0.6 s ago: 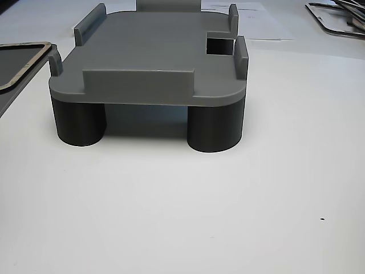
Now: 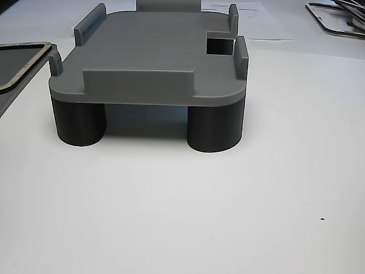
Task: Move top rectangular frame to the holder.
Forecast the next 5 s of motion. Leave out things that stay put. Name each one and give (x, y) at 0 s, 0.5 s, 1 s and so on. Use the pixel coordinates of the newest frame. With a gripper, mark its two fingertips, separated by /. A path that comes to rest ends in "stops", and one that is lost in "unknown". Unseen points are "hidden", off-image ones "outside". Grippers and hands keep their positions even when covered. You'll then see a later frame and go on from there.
black rectangular frame with beige tape: (5, 65) (5, 65) (5, 65) (5, 65) (5, 65) (5, 65) (5, 65) (5, 65) (5, 45) (5, 21) (16, 1)

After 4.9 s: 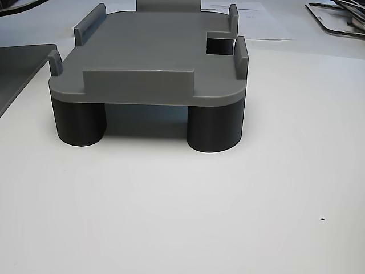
black rectangular frame with beige tape: (6, 1) (58, 1) (110, 0) (139, 4) (153, 12) (161, 18) (159, 23) (157, 29) (156, 39) (155, 42) (155, 42)
black robot gripper: outside outside (79, 10)/(92, 4) (77, 19)/(91, 13) (75, 34)/(89, 27) (72, 44)/(87, 37) (71, 48)/(87, 41) (70, 50)/(86, 44) outside outside outside

